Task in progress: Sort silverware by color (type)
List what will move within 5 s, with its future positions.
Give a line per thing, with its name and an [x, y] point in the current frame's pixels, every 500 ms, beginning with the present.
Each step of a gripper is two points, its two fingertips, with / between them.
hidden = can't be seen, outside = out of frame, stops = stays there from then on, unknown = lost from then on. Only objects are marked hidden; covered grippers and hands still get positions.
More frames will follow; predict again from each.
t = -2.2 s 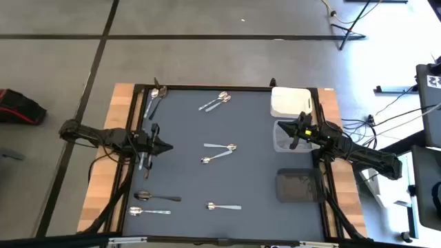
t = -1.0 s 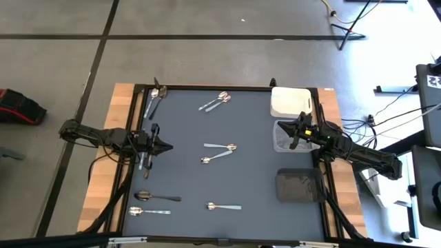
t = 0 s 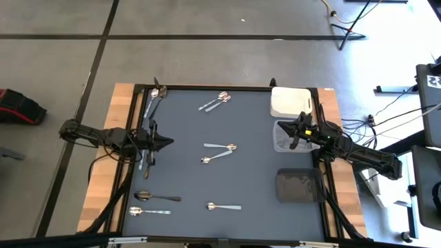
robot's left gripper: [173, 141]/[173, 142] [172, 136]/[172, 136] [171, 126]/[171, 127] [172, 124]/[172, 125] [177, 125]/[177, 126] [180, 128]/[180, 128] [179, 130]/[179, 131] [179, 130]/[179, 130] [179, 130]/[179, 130] [178, 127]/[178, 127] [179, 122]/[179, 122]
robot's right gripper: [278, 123]/[278, 123] [279, 121]/[279, 121] [278, 122]/[278, 122] [273, 119]/[273, 119] [254, 121]/[254, 121] [233, 125]/[233, 125] [224, 124]/[224, 124] [219, 129]/[220, 124] [218, 146]/[219, 140] [217, 147]/[218, 142] [218, 143]/[218, 143]

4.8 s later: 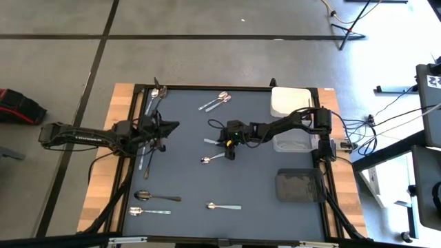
small silver spoon: [220, 144] [220, 143] [224, 140] [235, 131] [250, 119] [266, 107] [277, 99] [285, 94] hidden hidden hidden
robot's right gripper: [218, 145]/[218, 143] [218, 143]/[218, 143] [221, 141]/[221, 140] [231, 134]/[231, 133] [246, 120]/[246, 119] [265, 106]/[266, 105] [276, 98]/[276, 98] [285, 92]/[285, 92] [286, 100]/[286, 100] [286, 101]/[287, 100] [275, 101]/[279, 96]

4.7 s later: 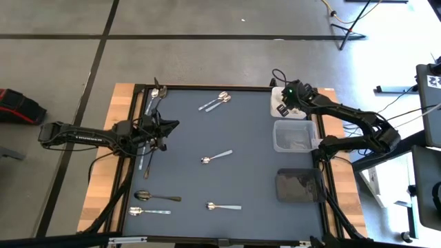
robot's left gripper: [179, 122]/[179, 122] [180, 125]/[180, 126] [180, 131]/[180, 131] [181, 130]/[181, 131] [181, 130]/[181, 130] [180, 131]/[180, 131] [180, 132]/[179, 132] [180, 131]/[180, 132] [180, 131]/[180, 132] [183, 132]/[183, 133] [185, 132]/[185, 133]
robot's right gripper: [287, 99]/[291, 96] [261, 110]/[264, 105] [234, 136]/[235, 130] [218, 155]/[218, 148] [215, 156]/[215, 150] [216, 156]/[216, 152] [217, 152]/[217, 152] [218, 150]/[218, 150] [225, 145]/[225, 145] [239, 132]/[239, 132] [260, 113]/[260, 113]

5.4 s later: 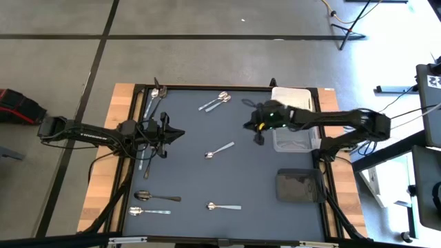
small silver spoon: [219, 150] [219, 150] [219, 149] [223, 146] [230, 141] [242, 128] [264, 106] [281, 97] [289, 99] [290, 104] [290, 105]
robot's right gripper: [243, 129]/[243, 127] [227, 145]/[226, 137] [221, 152]/[220, 147] [221, 150]/[221, 150] [228, 146]/[228, 146] [244, 129]/[244, 129] [267, 107]/[268, 106] [285, 99]/[285, 99] [290, 102]/[290, 101] [288, 102]/[291, 100] [265, 107]/[267, 102]

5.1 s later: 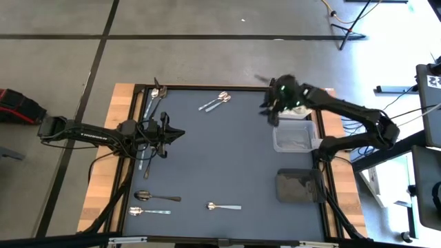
small silver spoon: [223, 206] [223, 206] [223, 206] [223, 206] [222, 206] [223, 195] [232, 162] [258, 122] [282, 103] [288, 103] [287, 106]
robot's left gripper: [185, 132]/[185, 133] [185, 132]/[185, 132] [184, 136]/[184, 136] [186, 141]/[186, 142] [187, 146]/[187, 147] [186, 147]/[186, 148] [187, 148]/[187, 149] [188, 143]/[188, 144] stops
robot's right gripper: [259, 114]/[260, 109] [240, 169]/[238, 162] [235, 204]/[230, 195] [229, 212]/[226, 205] [227, 206]/[225, 200] [225, 194]/[225, 193] [232, 163]/[232, 162] [260, 121]/[261, 120] [287, 102]/[287, 101] [291, 103]/[292, 103] [285, 102]/[291, 96]

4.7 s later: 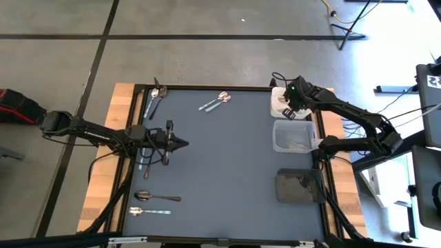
small silver spoon: [218, 103] [218, 103] [218, 103] [218, 103] [218, 103] [218, 103] [219, 105] [219, 111] [217, 114] [212, 125] [208, 132]
robot's left gripper: [189, 143]/[189, 144] [189, 146]/[189, 146] [190, 127]/[190, 129] [202, 109]/[204, 115] [211, 111]/[214, 117] [210, 106]/[212, 110] [210, 108]/[212, 113] [212, 112]/[212, 114] [211, 118]/[212, 120] [205, 130]/[205, 132] [207, 131]/[206, 133]
robot's right gripper: [292, 103]/[294, 101] [267, 101]/[272, 95] [235, 116]/[238, 108] [226, 118]/[228, 109] [236, 121]/[240, 112] [237, 122]/[241, 112] [237, 117]/[240, 107] [237, 120]/[240, 111] [238, 123]/[240, 114] [227, 130]/[228, 121] [207, 138]/[207, 124]

